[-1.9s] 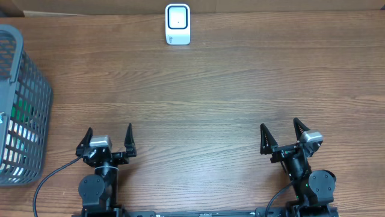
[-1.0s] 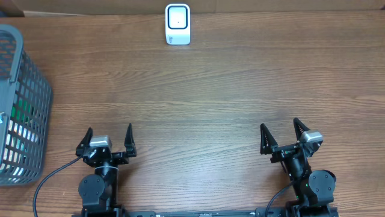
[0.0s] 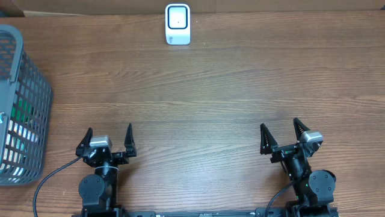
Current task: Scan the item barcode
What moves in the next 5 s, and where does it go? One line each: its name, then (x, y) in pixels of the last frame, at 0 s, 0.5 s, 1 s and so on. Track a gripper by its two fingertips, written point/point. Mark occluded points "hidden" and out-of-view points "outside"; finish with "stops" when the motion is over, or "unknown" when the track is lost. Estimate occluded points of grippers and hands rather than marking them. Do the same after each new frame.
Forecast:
robot's left gripper: (91, 129)/(124, 127) (91, 129)/(124, 127) (91, 129)/(124, 127) (91, 129)/(124, 127) (91, 129)/(124, 127) (91, 129)/(124, 127) (91, 129)/(124, 127) (91, 129)/(124, 127) (91, 129)/(124, 127) (93, 129)/(127, 128) (87, 116)/(125, 118)

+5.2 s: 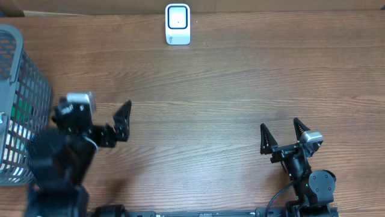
small orange tissue pack: (18, 130) hidden hidden (18, 130) (18, 130) (18, 130) (18, 130) (19, 101) (19, 51) (161, 67) (218, 100)
robot's left gripper: (86, 104)/(125, 107) (82, 69)/(121, 71) outside/(23, 67) outside outside (3, 143)/(14, 125) (15, 136)/(15, 136) outside (23, 64)/(23, 64) (161, 72)/(161, 72) (215, 101)/(215, 101)

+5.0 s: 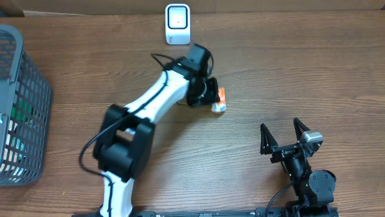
robot's left gripper: (215, 101)/(215, 101) (206, 105)/(227, 99) (105, 60)/(133, 46) outside outside outside/(1, 86) outside/(4, 81) (8, 120)/(24, 95) (18, 122)/(31, 103) (19, 123)/(32, 103) (21, 120)/(30, 107)

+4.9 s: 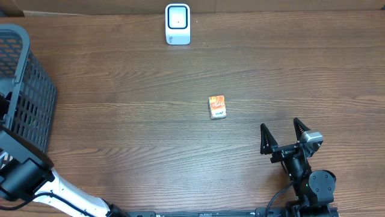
jar with green lid: (26, 115) hidden hidden (19, 42) (118, 54) (175, 95) (184, 108) (187, 111) stops
robot's left gripper: (21, 120)/(30, 107) (18, 120)/(27, 106) outside outside (116, 64)/(135, 62) (165, 94)/(180, 96) (175, 103)/(189, 104) (177, 109)/(191, 111) (174, 100)/(202, 103) (122, 56)/(159, 50) outside

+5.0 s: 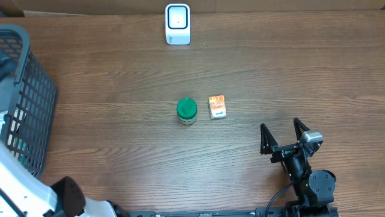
white plastic pouch: (11, 131) (11, 131) (11, 131) (11, 131) (11, 131) (11, 131) hidden (17, 118) stops
robot's left gripper: outside outside outside/(7, 120) outside/(9, 126) outside/(13, 128) (2, 134)/(3, 133) (0, 131)/(0, 131) outside outside outside/(24, 116) (7, 128)/(19, 120)

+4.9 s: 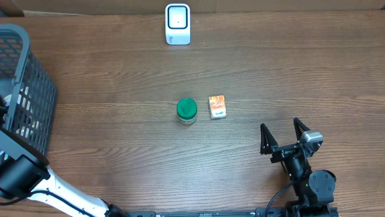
white plastic pouch: (17, 116) (14, 114) (6, 105) hidden (65, 43) (138, 63) (155, 101) (153, 110) stops
robot's left gripper: (6, 129)/(20, 120) (13, 126)/(14, 126) outside outside (80, 28)/(80, 28) (145, 74)/(145, 74) (153, 105)/(165, 102) (142, 85)/(172, 78) (43, 82)/(77, 61) outside outside

